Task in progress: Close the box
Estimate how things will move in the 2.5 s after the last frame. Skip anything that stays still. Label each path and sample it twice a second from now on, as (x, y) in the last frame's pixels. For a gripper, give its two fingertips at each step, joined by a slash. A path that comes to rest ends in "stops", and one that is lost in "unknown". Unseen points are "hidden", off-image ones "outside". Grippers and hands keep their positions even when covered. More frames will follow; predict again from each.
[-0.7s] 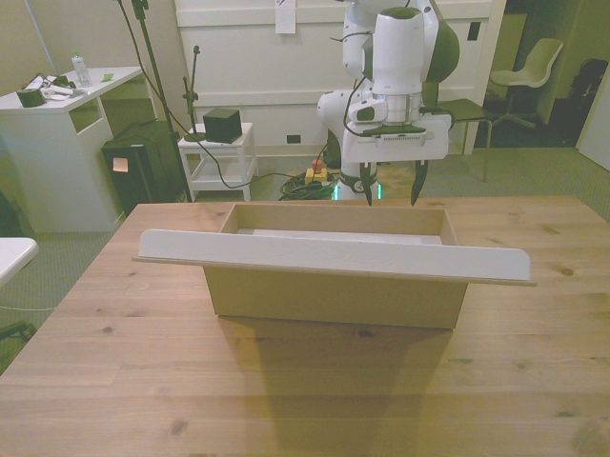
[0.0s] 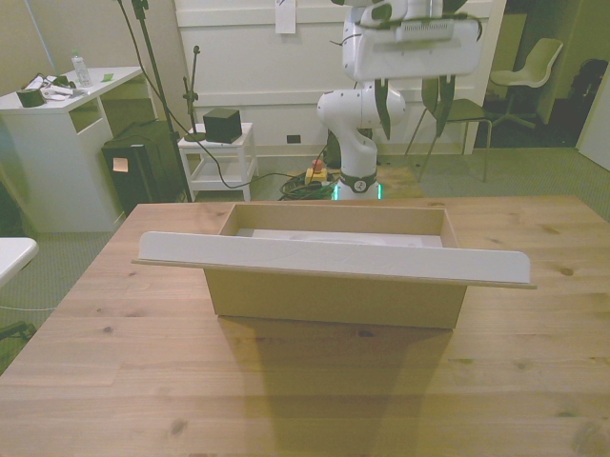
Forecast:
robot gripper: (389, 140)/(438, 137) (347, 121)/(418, 121) (301, 133)/(388, 138) (260, 213)/(354, 222) (246, 263)/(336, 272) (248, 241)/(331, 248)

